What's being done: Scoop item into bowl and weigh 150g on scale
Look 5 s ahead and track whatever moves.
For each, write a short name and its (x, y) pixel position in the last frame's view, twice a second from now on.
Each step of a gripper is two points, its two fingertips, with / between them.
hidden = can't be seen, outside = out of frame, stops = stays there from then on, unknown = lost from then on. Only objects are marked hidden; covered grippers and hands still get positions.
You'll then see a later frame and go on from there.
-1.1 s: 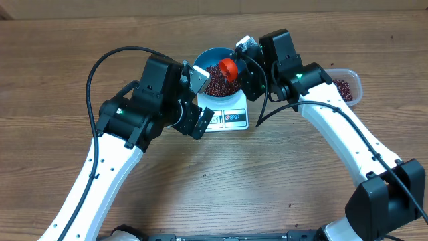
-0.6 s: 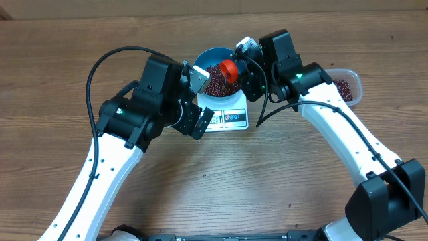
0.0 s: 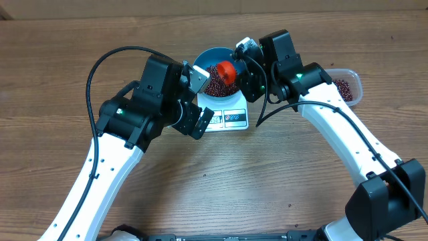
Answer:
red scoop with blue handle: (230, 72) (242, 65) (321, 68) hidden hidden (332, 92) (326, 98) (328, 99) hidden hidden (328, 99)
robot's right gripper: (239, 81)/(240, 81) (252, 74)/(252, 74) (341, 72)/(341, 72) (350, 88)/(350, 88) (348, 83)/(348, 83) (335, 94)/(336, 94) (333, 105)/(353, 131) (306, 95)/(340, 104) (282, 110)/(314, 102) (286, 115)/(320, 107) (292, 147)/(327, 132)

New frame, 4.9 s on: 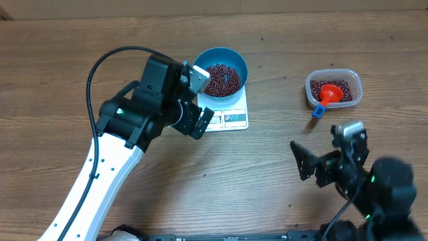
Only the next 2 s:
robot's right gripper: (294, 143)/(330, 128) (286, 146)/(318, 130) (282, 148)/(313, 133) stops

